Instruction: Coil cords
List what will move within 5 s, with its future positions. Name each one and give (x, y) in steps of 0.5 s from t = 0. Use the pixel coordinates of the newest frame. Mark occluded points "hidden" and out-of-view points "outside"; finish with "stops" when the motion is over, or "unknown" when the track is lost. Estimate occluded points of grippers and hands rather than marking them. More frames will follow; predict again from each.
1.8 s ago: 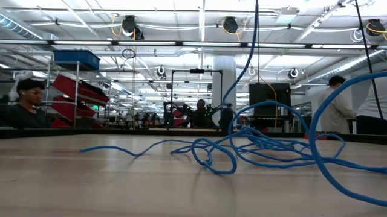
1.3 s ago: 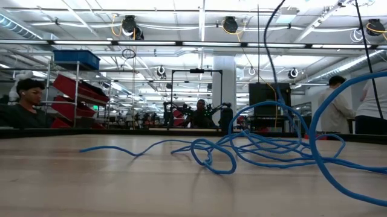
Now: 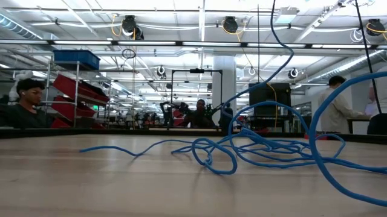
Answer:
blue cord: (276, 133) (276, 135) (264, 133) (256, 132) (256, 131) (256, 130) (256, 129) (256, 130) (257, 129) (261, 130) (270, 133)

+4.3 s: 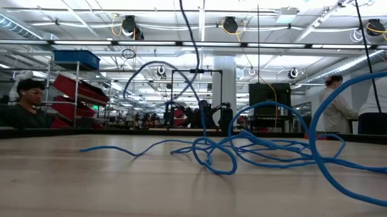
blue cord: (256, 129) (269, 133) (271, 134) (277, 134) (262, 134) (264, 129) (266, 127) (268, 129) (270, 134) (272, 137) (273, 140)

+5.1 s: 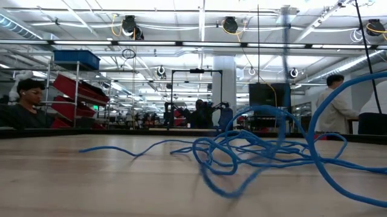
blue cord: (273, 141) (279, 136) (279, 136) (278, 136) (278, 136) (278, 136) (278, 136) (273, 128) (270, 123) stops

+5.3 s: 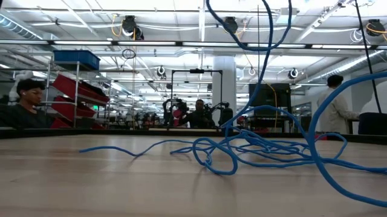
blue cord: (273, 122) (272, 123) (271, 124) (275, 124) (272, 132) (270, 135) (266, 132) (266, 132) (268, 132) (269, 134) (270, 136)

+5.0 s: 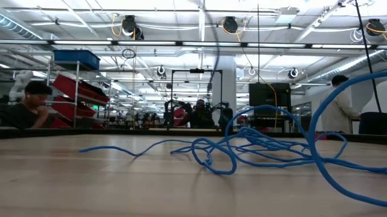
blue cord: (270, 136) (266, 133) (264, 130) (264, 128) (264, 129) (267, 133) (270, 134) (270, 133) (271, 132) stops

